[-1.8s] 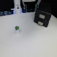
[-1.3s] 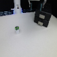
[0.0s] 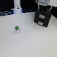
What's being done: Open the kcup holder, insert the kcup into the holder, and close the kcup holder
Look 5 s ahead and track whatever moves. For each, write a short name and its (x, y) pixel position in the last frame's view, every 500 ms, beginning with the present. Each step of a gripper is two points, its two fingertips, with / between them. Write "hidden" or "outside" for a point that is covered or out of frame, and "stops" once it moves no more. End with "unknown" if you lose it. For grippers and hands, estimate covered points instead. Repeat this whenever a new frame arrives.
black k-cup drawer with silver handle: (43, 15) (43, 15) (43, 15) (43, 15) (43, 15) (43, 16) (42, 17) (42, 18) (42, 20) (41, 22) (41, 21)
robot gripper with teal finger pads: (39, 12)/(47, 14) (40, 14)/(46, 16) (39, 15)/(46, 17) (38, 16)/(45, 18) (39, 16)/(45, 18) (39, 17)/(45, 18) (38, 19)/(44, 20) (38, 21)/(44, 23) (37, 25)/(43, 27) (35, 28)/(43, 31) (35, 27)/(44, 31)

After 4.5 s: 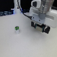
white k-cup with green lid: (17, 30) (17, 30) (17, 30) (17, 30) (17, 30) (17, 30) (17, 30) (17, 30) (17, 30) (18, 28) (23, 20)
robot gripper with teal finger pads: (35, 28)/(43, 31) (35, 27)/(44, 31) (34, 24)/(43, 29) (31, 21)/(37, 27) (28, 17)/(31, 25) (23, 21)/(24, 28) (20, 23)/(20, 30) (17, 25)/(17, 32) (17, 27)/(17, 32) (18, 26)/(18, 30) (23, 18)/(24, 21)

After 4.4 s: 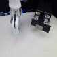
white k-cup with green lid: (17, 30) (22, 22) (27, 14) (32, 7) (38, 5) (42, 6) (44, 8) (44, 11) (43, 14) (42, 16) (42, 17)
robot gripper with teal finger pads: (17, 28)/(17, 31) (22, 20)/(23, 23) (26, 12)/(29, 15) (31, 5)/(34, 8) (37, 2)/(41, 5) (40, 3)/(45, 5) (42, 5)/(47, 7) (42, 9)/(46, 10) (41, 11)/(45, 12) (40, 14)/(45, 15) (40, 16)/(45, 17)

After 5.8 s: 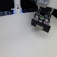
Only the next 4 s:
black k-cup drawer with silver handle: (41, 21) (41, 21) (41, 21) (41, 21) (41, 21) (42, 20) (42, 18) (43, 17) (43, 15)
robot gripper with teal finger pads: (39, 14)/(48, 17) (36, 16)/(45, 18) (33, 20)/(43, 24) (34, 26)/(44, 29) (36, 28)/(45, 30) (38, 28)/(46, 28) (41, 25)/(48, 25) (43, 21)/(49, 21) (43, 18)/(49, 18)

